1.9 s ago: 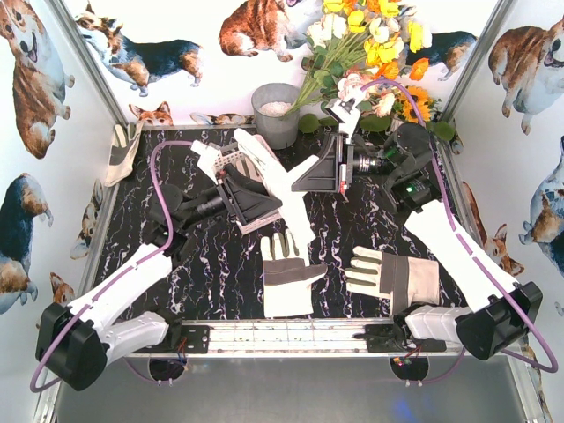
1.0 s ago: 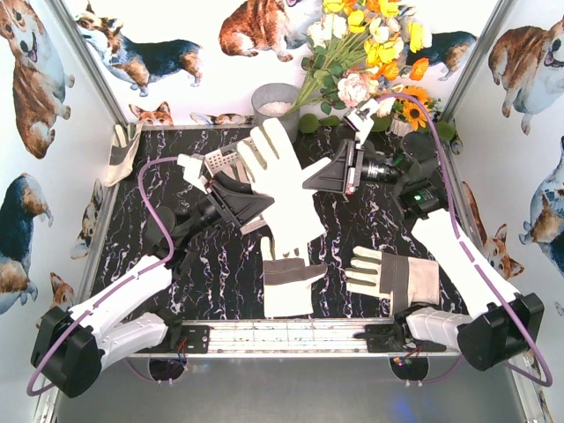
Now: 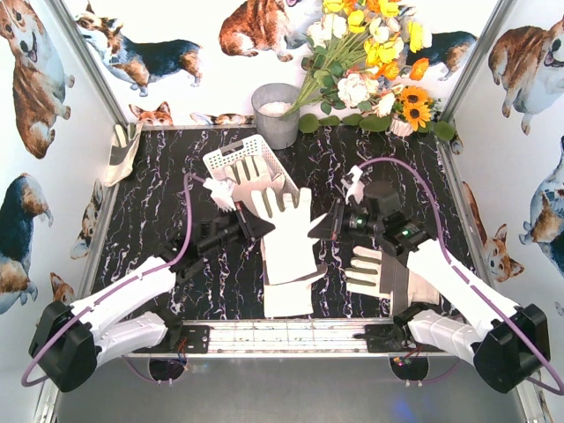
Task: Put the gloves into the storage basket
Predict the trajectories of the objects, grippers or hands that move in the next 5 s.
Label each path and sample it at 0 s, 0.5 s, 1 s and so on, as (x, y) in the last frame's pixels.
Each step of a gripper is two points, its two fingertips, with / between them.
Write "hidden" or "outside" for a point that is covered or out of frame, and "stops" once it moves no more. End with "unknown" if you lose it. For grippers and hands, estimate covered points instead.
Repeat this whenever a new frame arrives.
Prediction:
cream work glove: (286, 234) (290, 258) (289, 268) (288, 271) (288, 272) (290, 276) stops
left gripper: (276, 227)/(273, 226) (281, 251)/(278, 251) (279, 261)/(277, 260) (277, 265)/(275, 265) (276, 268)/(274, 266) (267, 269)/(271, 251) (262, 270)/(270, 246) (270, 265)/(266, 254) (274, 262)/(266, 259) stops
right gripper: (308, 234)/(309, 236) (310, 260)/(312, 262) (308, 269)/(310, 271) (305, 273)/(307, 274) (304, 274)/(306, 275) (309, 280)/(317, 274) (309, 281)/(322, 273) (305, 278)/(319, 272) stops

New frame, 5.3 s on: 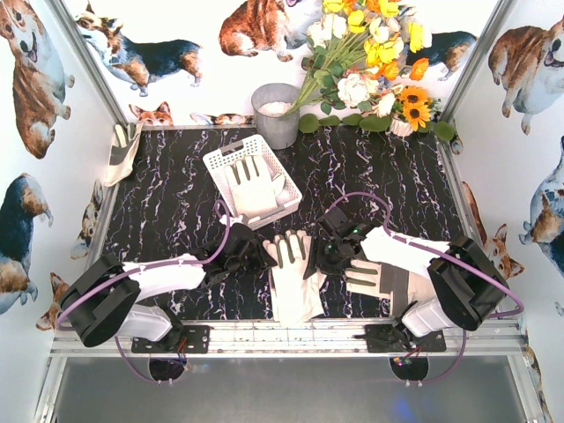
left gripper: (278, 263)/(270, 263) (280, 267)/(272, 266) (277, 267)/(274, 266) (273, 261)/(270, 260) (270, 260)/(268, 259) (269, 262)/(267, 261) (270, 263)/(268, 262) (261, 262)/(261, 251) (278, 260)/(269, 246) (296, 262)/(281, 249) (297, 266)/(283, 255)
right gripper: (303, 279)/(317, 273) (303, 279)/(317, 273) (306, 276)/(310, 275) (304, 270)/(307, 271) (301, 270)/(304, 270) (300, 272)/(302, 272) (300, 273)/(303, 273) (303, 278)/(315, 279) (314, 277)/(332, 280) stops

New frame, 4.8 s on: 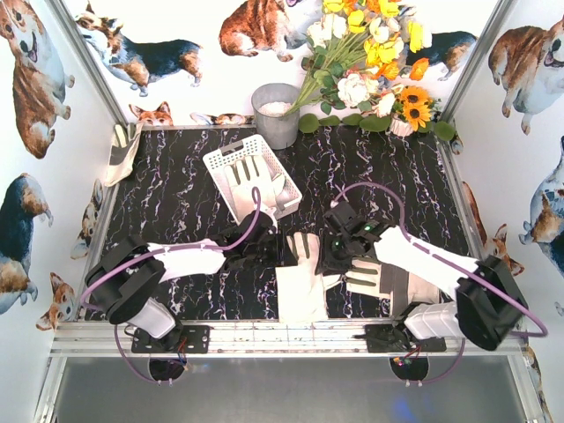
cream work glove: (300, 278) (300, 278) (297, 274) (295, 270) (293, 268) (292, 268) (291, 269) (290, 269) (292, 269) (300, 264) (296, 218)
cream work glove with grey palm: (300, 278) (300, 278) (298, 274) (296, 271) (294, 269) (292, 269) (292, 270) (291, 270) (293, 270) (300, 265) (296, 219)
left gripper: (298, 264)/(284, 254) (295, 267)/(283, 257) (290, 264)/(279, 256) (285, 262)/(274, 254) (280, 263)/(271, 256) (279, 265)/(271, 259) (279, 265)/(271, 260) (278, 266)/(271, 261) (276, 267)/(273, 265) (284, 262)/(281, 260) (278, 224)/(276, 222)
right gripper: (315, 274)/(330, 274) (321, 284)/(337, 280) (322, 277)/(340, 277) (324, 270)/(343, 274) (323, 271)/(342, 278) (314, 270)/(333, 279) (308, 269)/(325, 277) (300, 271)/(315, 274) (304, 275)/(307, 275) (313, 269)/(315, 270) (309, 223)/(312, 224)

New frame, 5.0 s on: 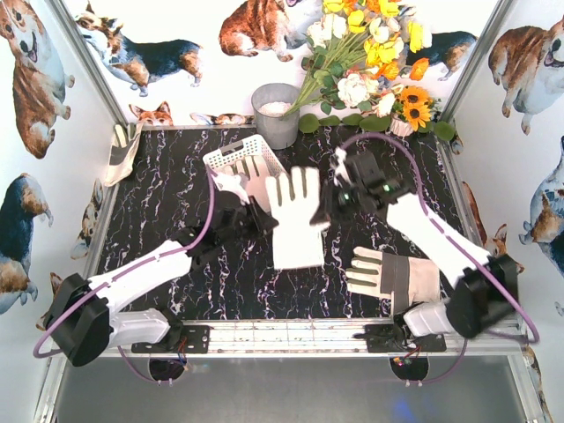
cream work glove: (296, 219) (270, 183) (253, 174) (251, 178) (250, 180) (251, 183) stops
cream work glove with grey palm: (296, 219) (270, 184) (253, 175) (252, 179) (250, 181) (252, 184) stops
left gripper: (279, 224)/(276, 222) (255, 191)/(252, 189) (238, 182)/(236, 181) (237, 187)/(234, 186) (235, 192)/(233, 190) (240, 185)/(231, 188) (249, 185)/(235, 188) (249, 189)/(236, 190) (250, 190)/(237, 191) (240, 189)/(226, 186) (199, 179)/(184, 170)
right gripper: (309, 223)/(312, 224) (284, 184)/(287, 184) (265, 174)/(268, 174) (263, 179)/(265, 179) (261, 185)/(264, 184) (263, 188)/(270, 185) (263, 190)/(274, 186) (261, 186)/(276, 182) (270, 155)/(284, 157) (294, 175)/(313, 174) (329, 204)/(347, 207)

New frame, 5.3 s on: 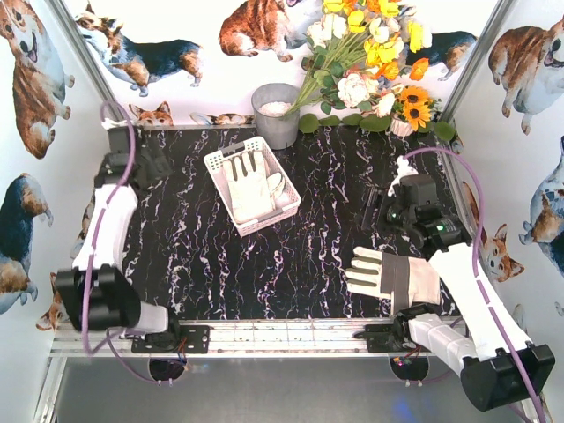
left gripper: (171, 173)/(157, 159) (155, 146)/(138, 139) (154, 132)/(135, 133) (149, 133)/(134, 138) (146, 135)/(134, 145) (150, 142)/(134, 147) (150, 146)/(133, 147) (148, 147)/(134, 146) (147, 150)/(137, 147) (148, 153)/(143, 152) (150, 157)/(146, 155)
right gripper: (352, 223)/(369, 229) (350, 222)/(367, 230) (344, 219)/(363, 230) (342, 219)/(362, 229) (340, 219)/(361, 229) stops

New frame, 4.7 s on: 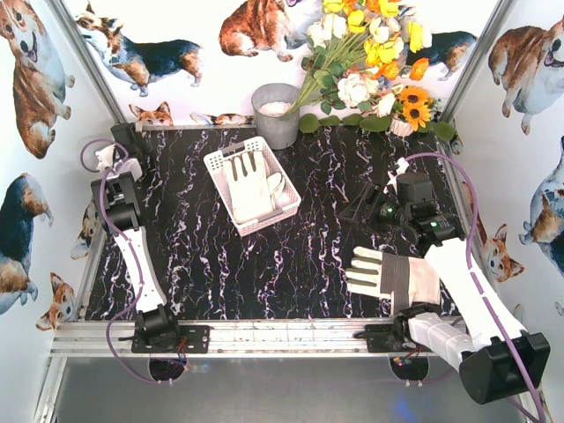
cream work glove with grey palm: (124, 154) (127, 159) (140, 184) (164, 213) (184, 241) (230, 271) (239, 271) stops
left gripper: (146, 152)/(143, 152) (152, 160)/(149, 159) (166, 180)/(162, 179) (191, 211)/(187, 209) (214, 236)/(210, 235) (262, 259)/(258, 257) (270, 237)/(242, 216) (241, 218)/(218, 196) (215, 243)/(202, 243) (217, 252)/(205, 253) (213, 261)/(209, 260)
right gripper: (337, 216)/(358, 227) (337, 216)/(358, 227) (340, 220)/(360, 232) (338, 225)/(360, 236) (333, 232)/(354, 242) (322, 236)/(343, 247) (313, 245)/(333, 252) (286, 256)/(306, 257) (264, 252)/(282, 250) (256, 249)/(271, 249) (260, 254)/(264, 254)

